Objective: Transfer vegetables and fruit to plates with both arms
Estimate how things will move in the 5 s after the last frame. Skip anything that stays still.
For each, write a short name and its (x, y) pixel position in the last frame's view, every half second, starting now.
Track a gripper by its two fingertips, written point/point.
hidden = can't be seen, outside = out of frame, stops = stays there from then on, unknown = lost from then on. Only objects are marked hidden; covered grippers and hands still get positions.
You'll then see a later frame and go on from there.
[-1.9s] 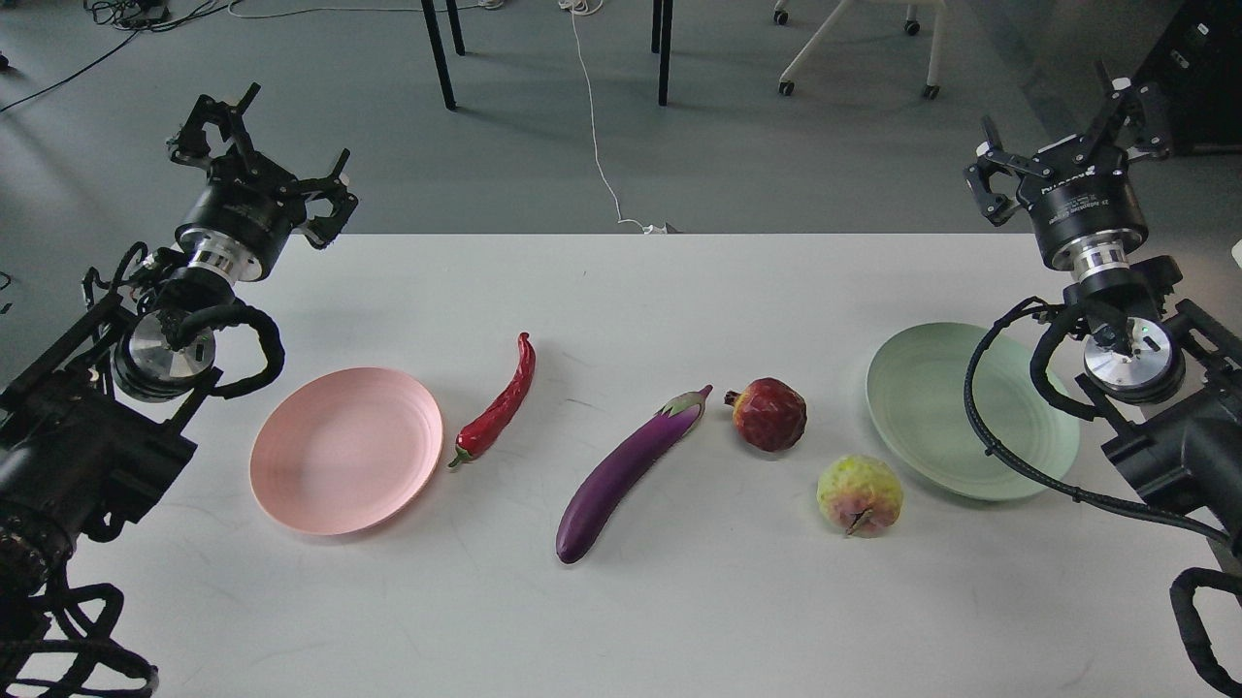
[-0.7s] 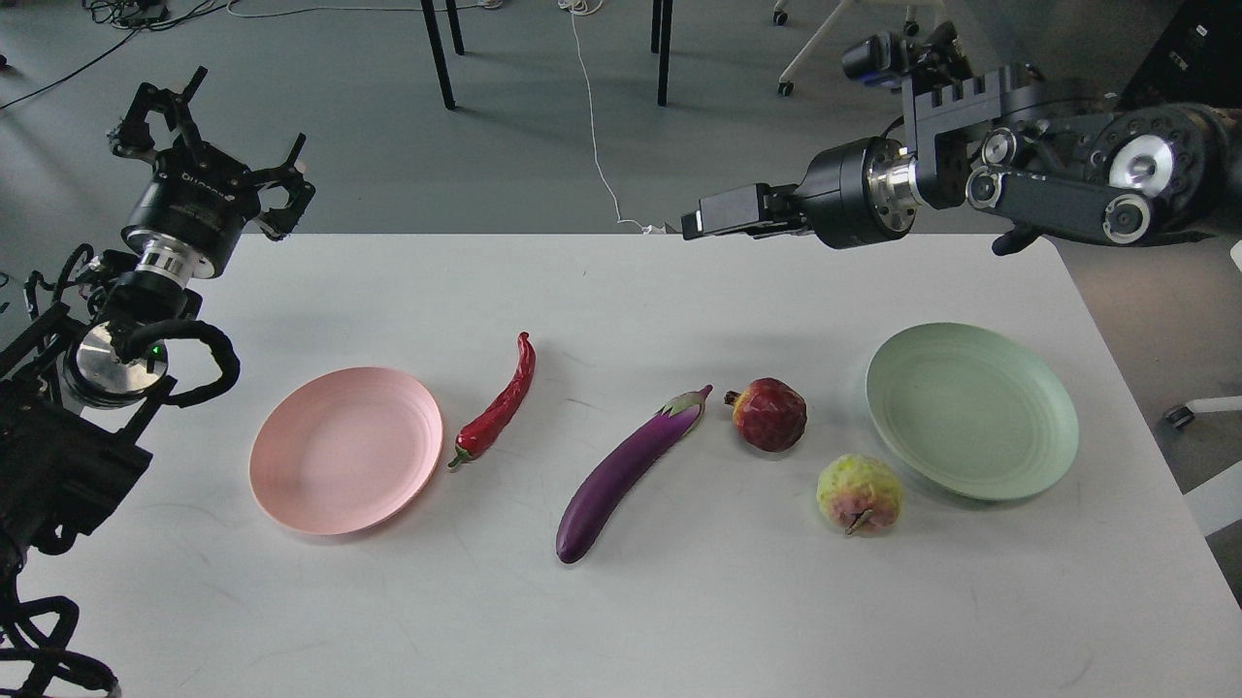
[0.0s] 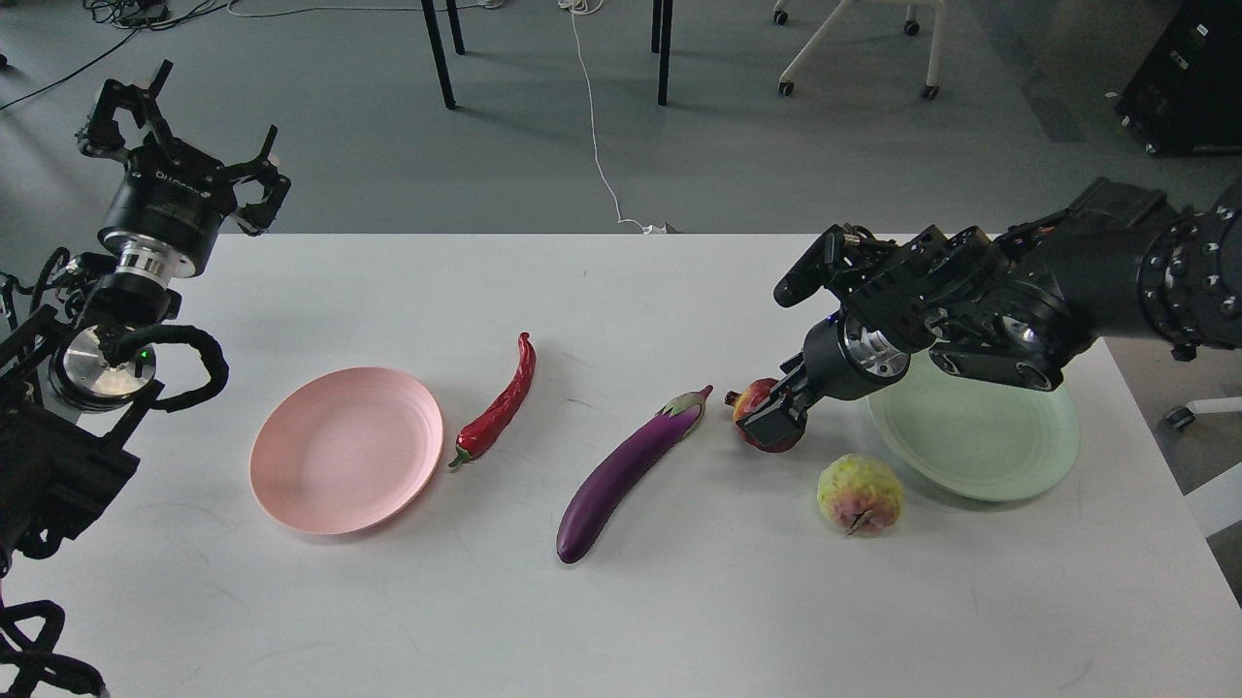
red pomegranate: (769, 415) (757, 405) (873, 332) (974, 358) (989, 368) (990, 368) hidden hidden (994, 357) stops
yellow-green peach: (860, 494) (860, 494) (860, 494) (860, 494) (860, 494) (860, 494) (860, 487) (907, 458) (960, 427) (944, 427) (937, 427)
robot's left gripper: (171, 68)/(270, 125) (164, 68)/(264, 125) (167, 69)/(267, 127) (182, 74)/(279, 131) (177, 68)/(275, 126) (159, 47)/(261, 109) (162, 48)/(263, 110) (128, 31)/(234, 96) (129, 23)/(233, 91) outside/(317, 66) (642, 205)/(590, 214)
robot's right gripper: (745, 423)/(787, 374) (757, 437)/(776, 409) (854, 332)/(880, 306) (972, 392)/(1025, 356) (900, 351)/(958, 319) (812, 439)/(858, 398) (858, 508)/(886, 460) (831, 448)/(848, 419) (946, 449)/(992, 400) (924, 293)/(985, 268) (1001, 85)/(1035, 130)

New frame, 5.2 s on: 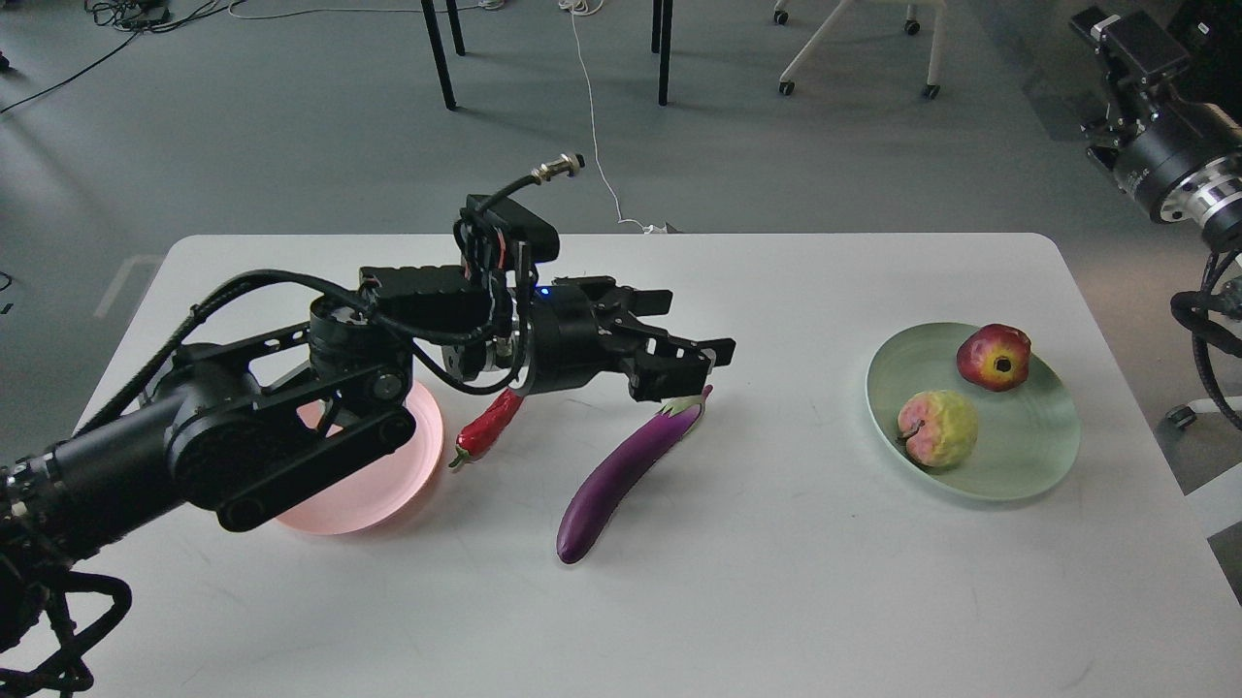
purple eggplant: (625, 471) (622, 472) (618, 473) (595, 456) (486, 384) (306, 438) (303, 436) hidden hidden (307, 438) (307, 438)
red chili pepper: (499, 405) (499, 405) (499, 405) (499, 405) (499, 405) (499, 405) (499, 405) (499, 404) (494, 368) (409, 384) (378, 458)
robot's left gripper: (718, 338)/(663, 304) (686, 493)/(650, 439) (668, 476)/(633, 430) (622, 470)/(618, 465) (487, 377)/(479, 373) (342, 439)/(295, 420) (414, 362)/(367, 341) (525, 411)/(492, 385) (517, 413)/(513, 409) (407, 401)/(398, 393) (383, 448)/(329, 411)
robot's right gripper: (1073, 21)/(1069, 94) (1195, 67)/(1092, 139) (1167, 182)/(1071, 240) (1158, 173)/(1060, 229) (1169, 165)/(1069, 222) (1158, 169)/(1059, 225) (1154, 175)/(1057, 231) (1157, 178)/(1059, 234) (1153, 180)/(1056, 236) (1155, 180)/(1058, 236) (1150, 170)/(1055, 229)

